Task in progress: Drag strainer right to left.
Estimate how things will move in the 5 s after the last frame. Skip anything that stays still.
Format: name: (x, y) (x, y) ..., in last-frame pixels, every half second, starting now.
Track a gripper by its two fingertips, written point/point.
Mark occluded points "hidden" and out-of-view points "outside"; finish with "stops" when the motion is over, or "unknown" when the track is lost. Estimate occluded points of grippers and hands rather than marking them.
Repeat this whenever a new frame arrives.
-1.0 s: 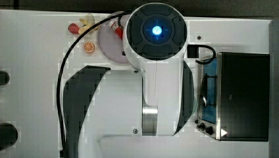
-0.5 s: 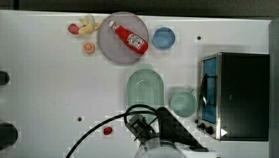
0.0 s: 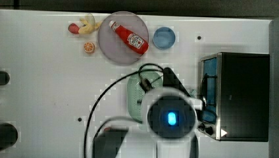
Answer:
green oval strainer: (146, 96) (146, 96) (146, 96) (145, 96) (144, 95) (129, 97) (111, 100) (94, 98) (77, 98) (64, 96) (55, 95)
gripper: (162, 111)/(147, 88) (151, 115)/(147, 96) (143, 105)/(140, 88) (136, 103)/(134, 86) (131, 103)/(130, 85) (116, 104)/(115, 87) (96, 108)/(96, 91) (78, 106)/(78, 88) (67, 108)/(67, 90) (48, 104)/(50, 86) (45, 106)/(45, 88)

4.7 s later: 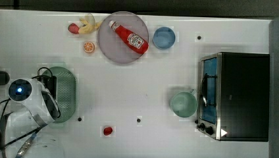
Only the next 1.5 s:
green oval strainer: (58, 95) (53, 95) stops
gripper: (46, 102)/(47, 85) (49, 110)/(48, 93) (58, 107)/(53, 87) (116, 82)/(101, 54)

